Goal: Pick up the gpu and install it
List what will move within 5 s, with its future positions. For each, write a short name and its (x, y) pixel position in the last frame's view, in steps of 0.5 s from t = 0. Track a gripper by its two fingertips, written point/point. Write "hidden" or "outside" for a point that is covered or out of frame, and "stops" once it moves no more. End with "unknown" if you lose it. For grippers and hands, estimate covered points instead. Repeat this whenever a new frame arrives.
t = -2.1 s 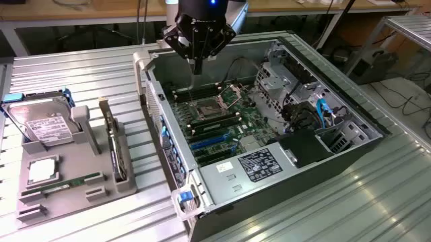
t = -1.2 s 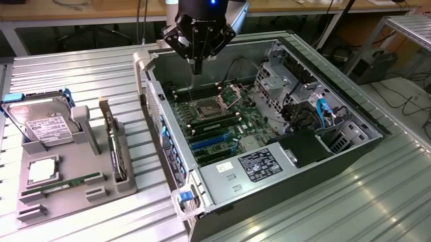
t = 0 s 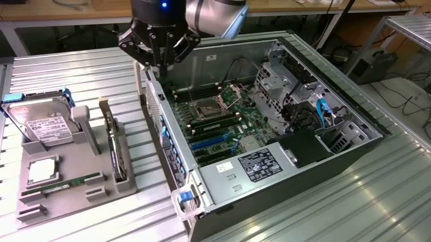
gripper: (164, 80)/(164, 81) (150, 84)/(150, 84) (136, 89)/(136, 89) (121, 95)/(121, 95) (106, 101)/(106, 101) (97, 105)/(96, 105) (97, 105)/(96, 105) (97, 105)/(96, 105) (97, 105)/(96, 105) (103, 104)/(89, 106) (106, 107)/(89, 110)

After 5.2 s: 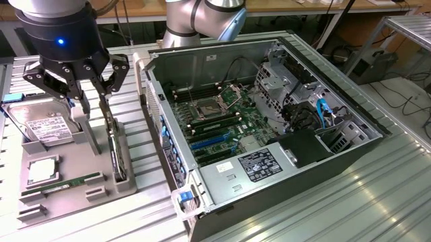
gripper: (107, 109)/(90, 112) (108, 114)/(92, 117) (110, 120)/(95, 123) (112, 125)/(97, 128) (114, 129)/(99, 132) (115, 132)/(100, 135) (116, 136)/(102, 139) (117, 139)/(103, 141) (118, 141)/(104, 144) (120, 144)/(106, 147) (120, 147)/(107, 149)

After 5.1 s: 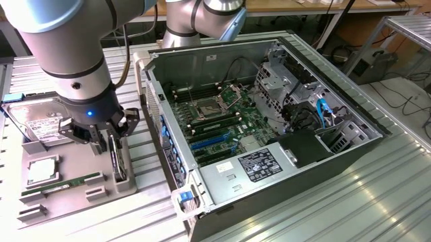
graphics card: (114, 145) (114, 145) (114, 145) (113, 145) (112, 145) (112, 145) (113, 145) (113, 145) (113, 143) (112, 139) (111, 135)

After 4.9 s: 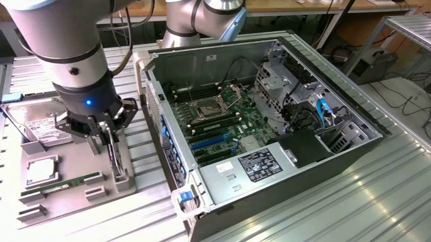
graphics card: (111, 136) (110, 130) (109, 124) (109, 118) (108, 112) (113, 101) (120, 92) (133, 82) (150, 78) (170, 77) (187, 80)
gripper: (116, 142)/(108, 144) (114, 135)/(105, 138) (112, 127)/(103, 130) (112, 120)/(102, 123) (115, 112)/(104, 114) (120, 104)/(109, 106) (127, 94)/(116, 96) (139, 81)/(128, 83) (159, 78)/(147, 80) (175, 77)/(165, 78) (191, 78)/(182, 80)

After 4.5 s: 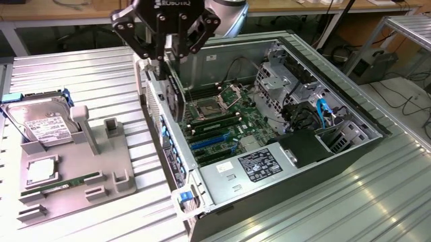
graphics card: (170, 77) (187, 80) (202, 82) (214, 85) (226, 87) (232, 87) stops
gripper: (175, 77)/(165, 78) (191, 78)/(182, 80) (205, 80)/(196, 82) (216, 82)/(207, 83) (227, 83)/(219, 84) (239, 83)/(232, 84) stops

